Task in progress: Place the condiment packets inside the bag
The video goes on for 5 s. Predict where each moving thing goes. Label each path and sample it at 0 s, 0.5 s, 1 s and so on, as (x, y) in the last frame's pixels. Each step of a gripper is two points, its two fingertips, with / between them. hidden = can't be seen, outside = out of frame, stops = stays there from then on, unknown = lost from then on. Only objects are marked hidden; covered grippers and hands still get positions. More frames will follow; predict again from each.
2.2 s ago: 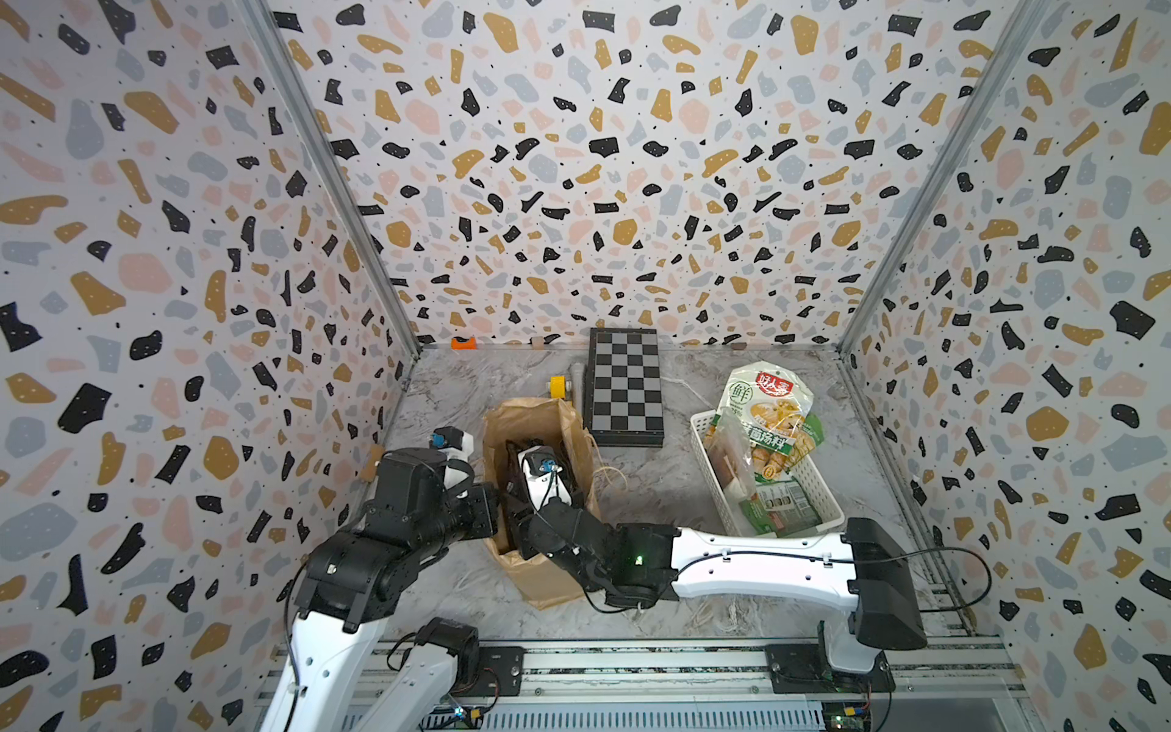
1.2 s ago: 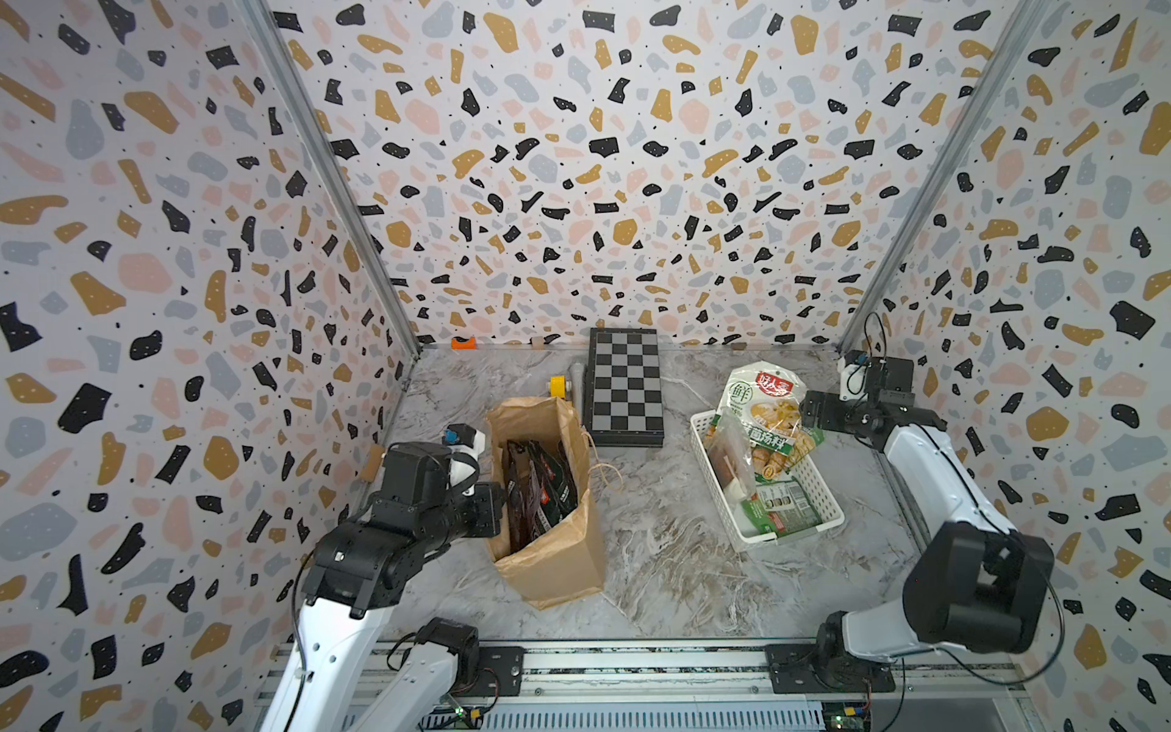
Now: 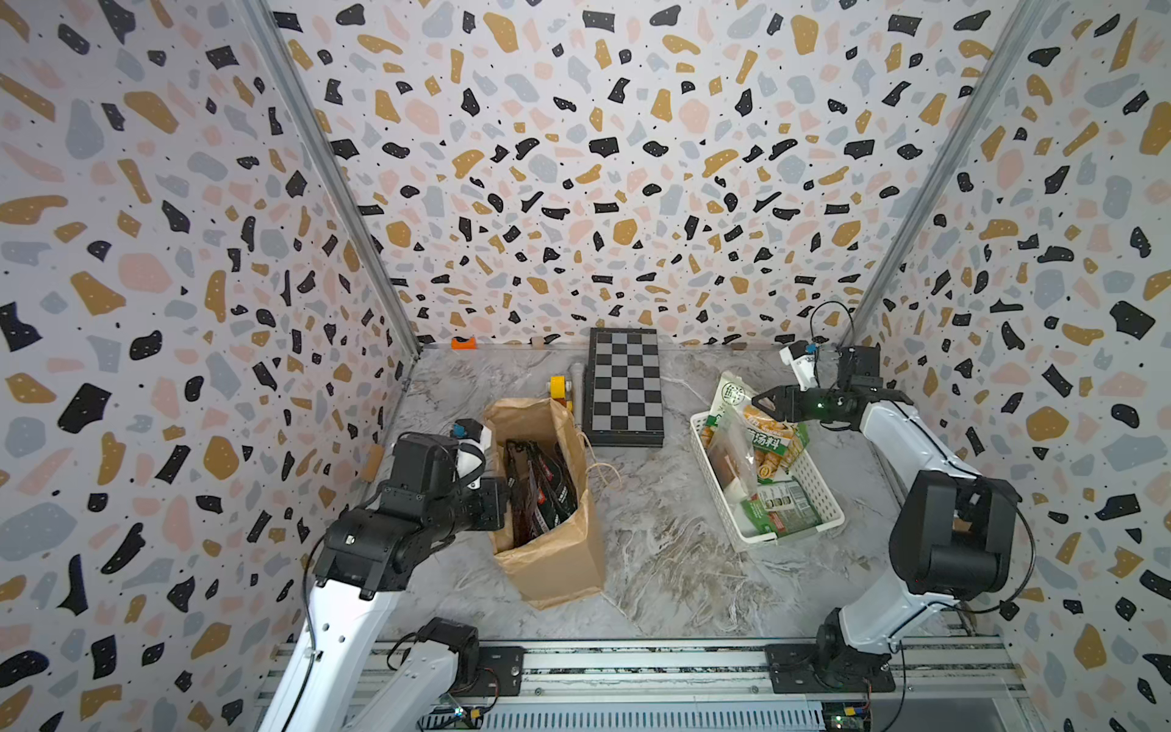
large white printed packet: (758, 426) (765, 423) (776, 398) (731, 377) (601, 398) (551, 434) (532, 444) (542, 431) (537, 449) (540, 457) (543, 485)
left gripper: (510, 500)/(510, 507) (512, 498)/(512, 505) (515, 497)/(515, 504) (514, 497)/(514, 504) (504, 500)/(504, 507) (493, 508)/(493, 515) stops
right gripper: (752, 399)/(754, 404) (774, 402)/(776, 407) (793, 378)/(794, 384) (734, 352)/(735, 358) (599, 359)/(599, 367) (548, 398)/(550, 404) (524, 410)/(526, 415) (528, 397)/(529, 402) (524, 411)/(526, 416) (527, 421)/(528, 427) (531, 454)/(533, 460)

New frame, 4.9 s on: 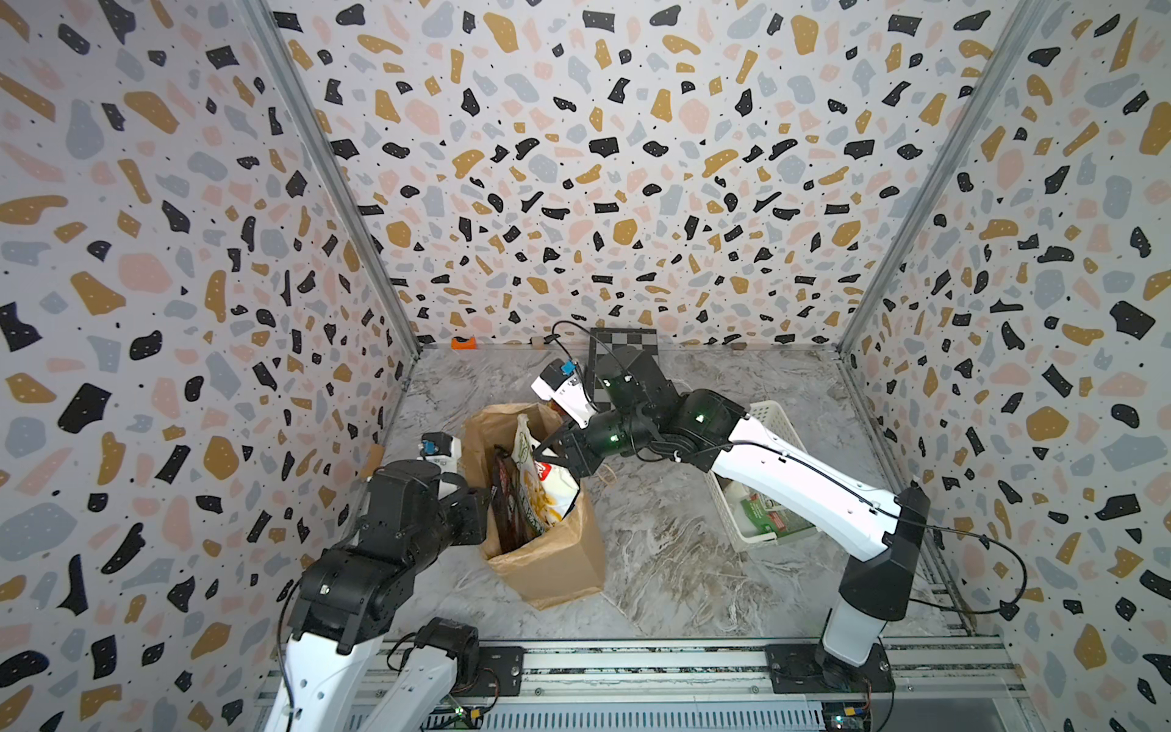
clear packet with red contents: (734, 457) (734, 457) (734, 457) (734, 457) (734, 457) (736, 455) (730, 431) (651, 430) (546, 473) (529, 464) (535, 448)
right gripper: (532, 452)/(534, 457) (524, 463)/(526, 469) (522, 477)/(525, 483) (562, 455)/(578, 477) (699, 428)/(710, 453) (734, 454)/(736, 469) (732, 444)/(734, 451) (664, 439)/(666, 445) (572, 465)/(574, 470) (550, 462)/(552, 467) (549, 453)/(551, 459)

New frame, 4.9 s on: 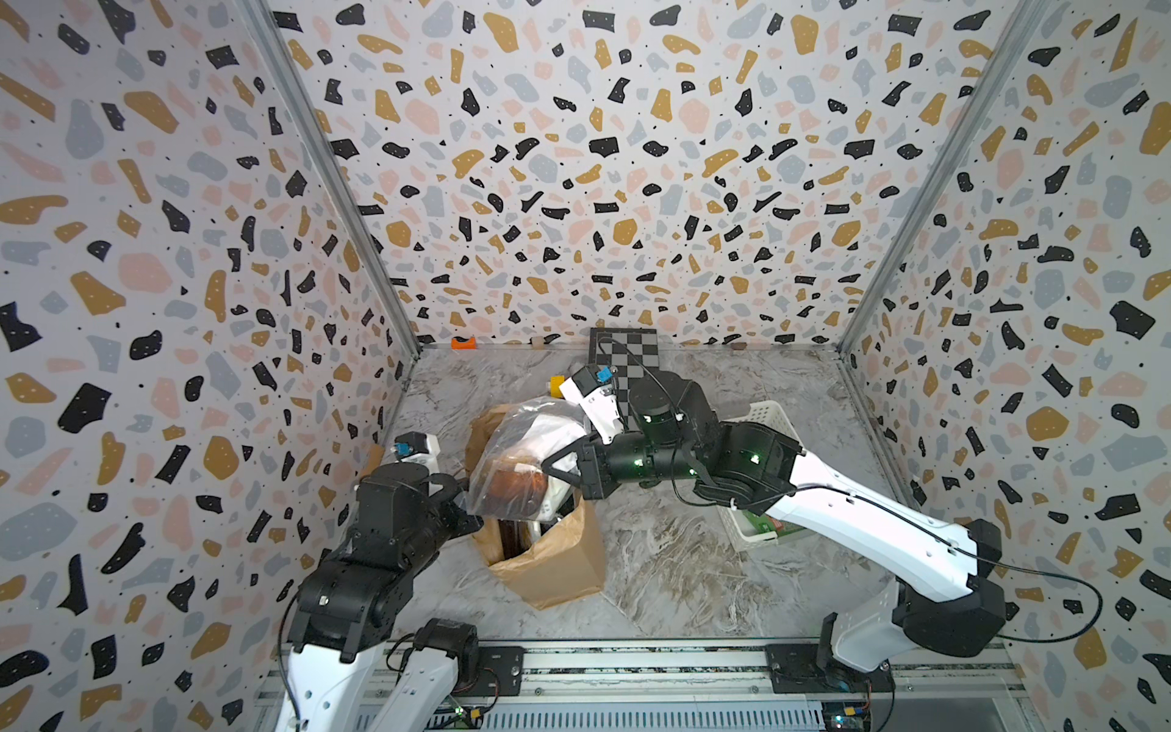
clear packet with red contents: (525, 461) (573, 395) (510, 440) (547, 456) (542, 466) (532, 483) (519, 505) stops
green and orange packet: (779, 505) (779, 505) (779, 505) (779, 505) (779, 505) (779, 505) (779, 505) (779, 505) (779, 506) (773, 498) (756, 464)
right gripper: (542, 463)/(543, 468) (578, 412)/(580, 419) (527, 446)/(528, 453) (551, 461)/(553, 469) (539, 464)/(541, 471) (526, 476)/(529, 484) (524, 472)/(538, 497) (725, 421)/(731, 446) (753, 477)/(751, 497) (742, 483)/(744, 496) (761, 454)/(762, 462)

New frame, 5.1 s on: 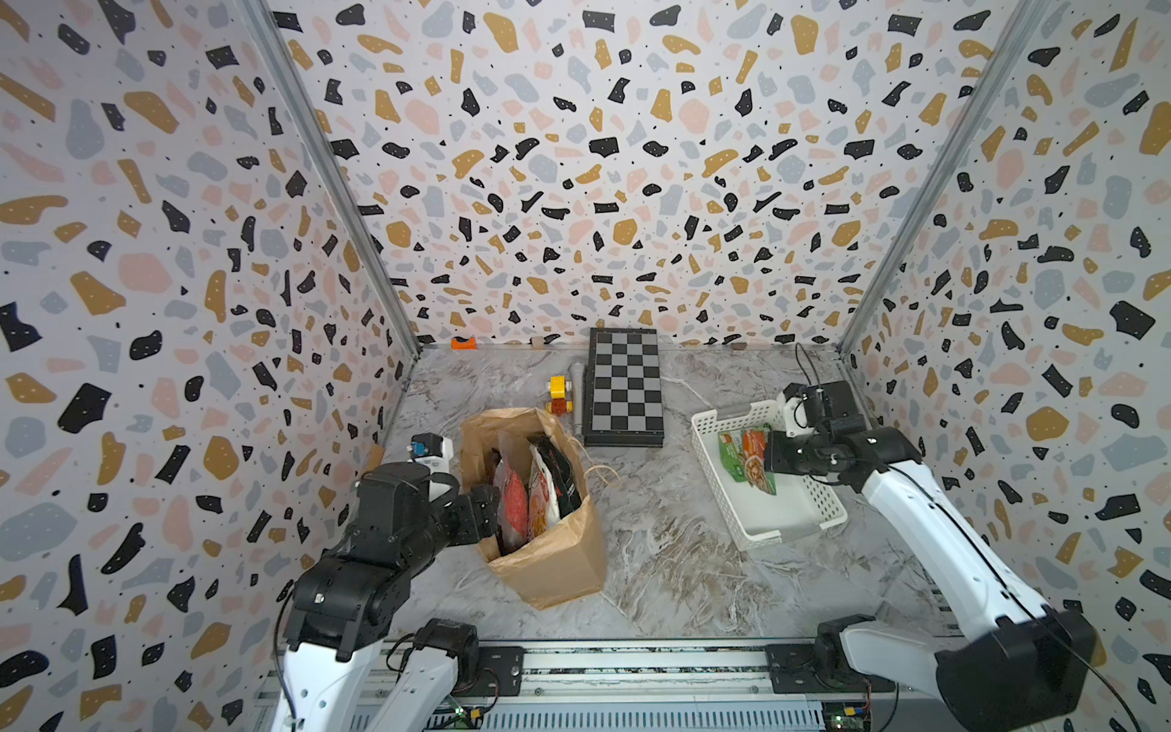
green and orange packet: (754, 459) (677, 432) (545, 476) (539, 489) (534, 500) stops
green packet with yellow picture: (754, 456) (754, 456) hidden hidden hidden (754, 456) (755, 455) (763, 452) (741, 418) (611, 424) (543, 469)
left gripper: (501, 507)/(501, 514) (501, 507)/(501, 514) (492, 512)/(492, 520) (491, 513)/(491, 521) (491, 514)/(491, 522) (492, 514)/(492, 522) (492, 514)/(492, 522) (492, 514)/(492, 522) (494, 513)/(494, 520) (474, 471)/(486, 511) (428, 441)/(450, 492)
right gripper: (763, 450)/(765, 457) (679, 423)/(681, 428) (543, 457)/(545, 463) (551, 456)/(561, 466) (588, 451)/(603, 467) (715, 434)/(722, 461) (709, 444)/(719, 466) (722, 448)/(728, 461) (742, 426)/(744, 434) (629, 423)/(630, 428) (537, 455)/(539, 461)

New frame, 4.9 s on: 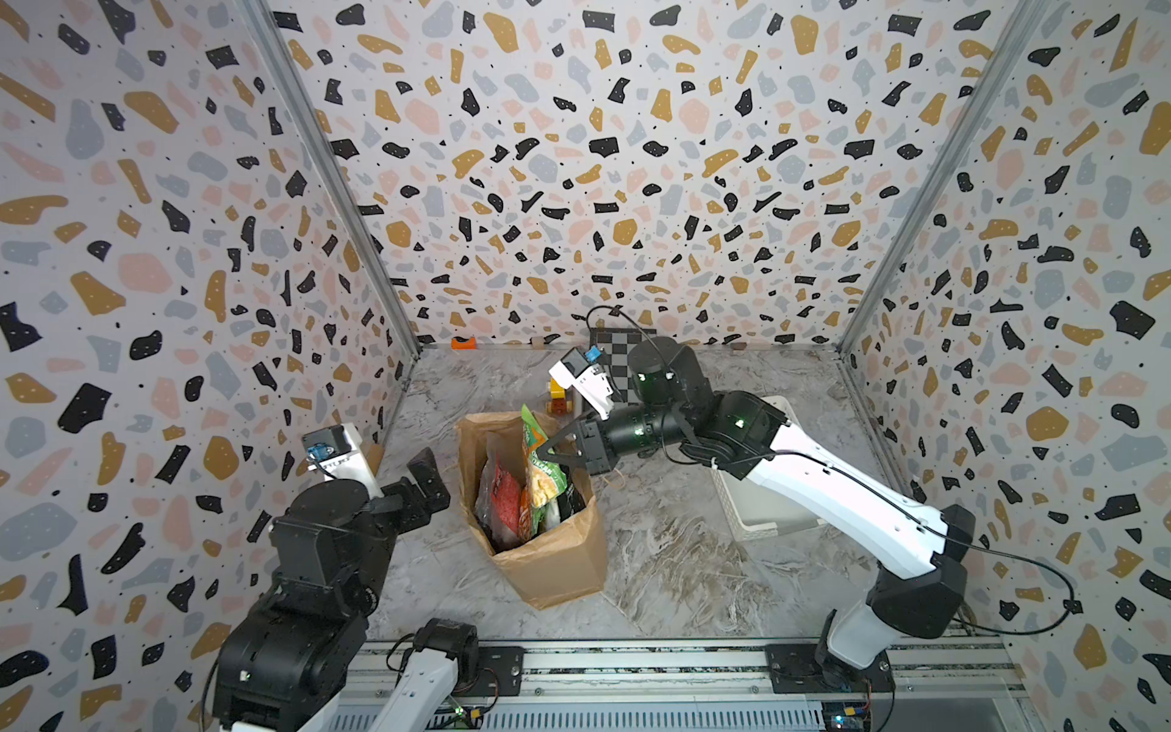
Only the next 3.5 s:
green packet with yellow picture: (543, 463) (541, 491) (536, 503) (536, 503) (538, 503) (545, 503) stops
left gripper: (426, 448)/(448, 501) (427, 417)/(450, 459) (395, 427)/(415, 459) (421, 444)/(441, 459) (435, 463)/(458, 466) (443, 468)/(470, 468) (452, 460)/(481, 461) (454, 457)/(483, 459)
right gripper: (536, 450)/(538, 456) (546, 470)/(553, 478) (601, 454)/(634, 477) (766, 436)/(773, 465) (763, 463)/(765, 491) stops

